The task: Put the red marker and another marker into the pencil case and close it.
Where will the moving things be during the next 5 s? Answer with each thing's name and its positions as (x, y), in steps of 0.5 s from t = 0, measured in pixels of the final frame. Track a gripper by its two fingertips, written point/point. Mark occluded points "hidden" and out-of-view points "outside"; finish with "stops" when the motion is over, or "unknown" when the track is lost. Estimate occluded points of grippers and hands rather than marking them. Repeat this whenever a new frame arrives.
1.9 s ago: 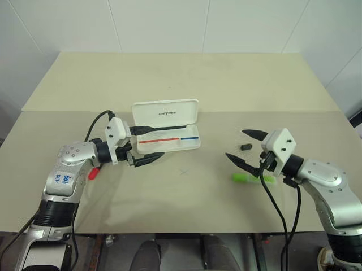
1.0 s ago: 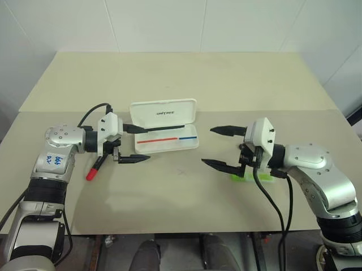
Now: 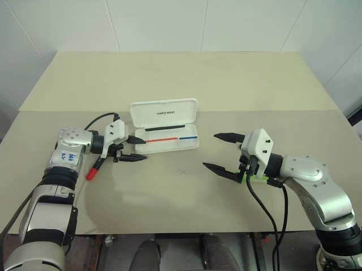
white pencil case: (165, 126) (163, 124) (173, 139) (180, 148) (181, 152) (181, 155) stops
left gripper: (146, 142)/(148, 158) (148, 149)/(149, 152) (153, 162)/(154, 165) (159, 172)/(160, 176) (160, 176)/(160, 181) (160, 176)/(159, 187) (160, 172)/(156, 191) (134, 162)/(137, 186) (100, 160)/(115, 179) (79, 162)/(100, 175) (91, 157)/(111, 166)
right gripper: (214, 135)/(203, 163) (213, 129)/(200, 156) (215, 132)/(203, 159) (220, 139)/(209, 166) (226, 146)/(216, 174) (225, 145)/(215, 173) (221, 144)/(212, 172) (218, 138)/(210, 168) (216, 130)/(208, 162) (214, 130)/(207, 162) (212, 127)/(204, 159)

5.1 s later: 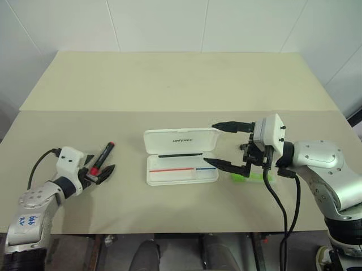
red and black marker: (100, 161) (98, 156) (95, 150) (100, 129) (152, 149) (162, 160) (174, 165) (175, 162) (175, 160) stops
left gripper: (94, 155)/(115, 164) (96, 150)/(113, 156) (94, 145)/(105, 148) (98, 124)/(109, 127) (155, 143)/(160, 151) (166, 156)/(167, 164) (179, 161)/(179, 168) (180, 158)/(181, 166) (180, 155)/(181, 169) (182, 151)/(183, 177) (184, 151)/(186, 180)
right gripper: (212, 126)/(203, 159) (214, 128)/(206, 161) (217, 134)/(211, 168) (221, 137)/(215, 169) (240, 134)/(232, 165) (241, 136)/(230, 167) (240, 137)/(228, 167) (240, 134)/(227, 164) (239, 134)/(226, 163) (237, 134)/(224, 164) (248, 148)/(242, 177)

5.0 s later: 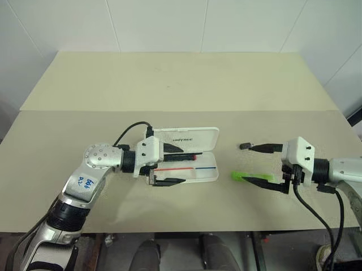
green highlighter: (253, 177) (253, 177) (253, 177) (248, 176) (240, 166) (203, 165) (183, 169) (173, 170) (167, 175) stops
left gripper: (184, 151)/(186, 180) (180, 151)/(183, 182) (182, 151)/(184, 181) (178, 151)/(180, 181) (157, 153)/(158, 184) (148, 164)/(149, 195) (146, 166)/(147, 197) (148, 165)/(149, 196) (150, 164)/(150, 194) stops
right gripper: (248, 148)/(242, 177) (250, 159)/(249, 186) (253, 169)/(253, 183) (251, 171)/(250, 182) (243, 161)/(243, 173) (206, 159)/(207, 172) (186, 163)/(187, 175) (177, 164)/(178, 176) (170, 169)/(170, 181) (169, 170)/(170, 182) (168, 166)/(169, 186)

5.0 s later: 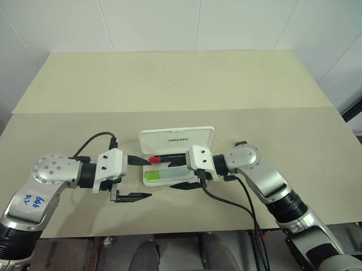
left gripper: (152, 164)/(152, 195) (153, 163)/(154, 193) (154, 164)/(154, 194) (154, 164)/(154, 194) (154, 163)/(154, 193) (154, 163)/(154, 193) (154, 162)/(154, 192) (154, 161)/(155, 191) (154, 162)/(155, 192) (157, 161)/(158, 191) (170, 156)/(171, 185)
right gripper: (168, 166)/(169, 186) (168, 163)/(171, 184) (167, 168)/(168, 171) (166, 164)/(166, 166) (165, 170)/(165, 171) (165, 170)/(165, 172) (165, 173)/(165, 175) (163, 171)/(164, 173) (171, 168)/(171, 170) (207, 160)/(209, 181) (241, 131)/(241, 157)

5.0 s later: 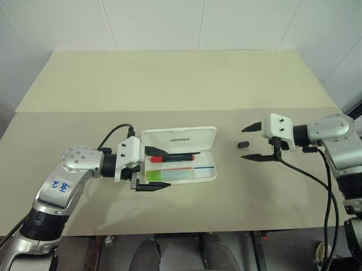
small black eraser: (243, 145) (242, 144) (240, 143) (238, 145) (237, 143) (235, 142) (237, 143) (229, 149) (207, 164) (201, 167) (201, 172)
right gripper: (241, 131)/(241, 157) (241, 128)/(242, 151) (238, 136)/(240, 153) (236, 143)/(238, 147) (236, 140)/(237, 150) (232, 139)/(233, 149) (234, 141)/(235, 147) (226, 146)/(227, 152) (205, 161)/(206, 167) (199, 162)/(200, 171) (201, 162)/(203, 180)

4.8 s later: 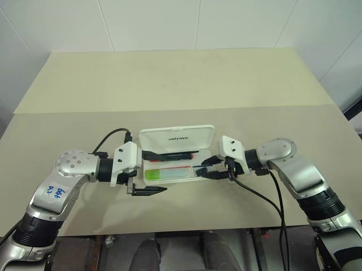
white pencil case: (179, 155) (179, 155) (179, 155) (179, 155) (180, 155) (181, 155) (182, 158) (183, 165) stops
left gripper: (166, 159)/(167, 189) (166, 159)/(167, 189) (152, 147)/(158, 176) (127, 144)/(136, 172) (137, 136)/(143, 155) (147, 128)/(150, 138) (156, 127)/(156, 129) (158, 159)/(158, 161) (167, 168)/(167, 170) (173, 169)/(173, 171) (180, 168)/(180, 171)
right gripper: (201, 164)/(201, 176) (203, 160)/(204, 186) (228, 161)/(227, 178) (232, 147)/(227, 175) (231, 142)/(225, 171) (230, 136)/(222, 166) (229, 132)/(220, 163) (230, 132)/(220, 162) (230, 133)/(219, 163) (230, 132)/(218, 161) (226, 133)/(214, 161)

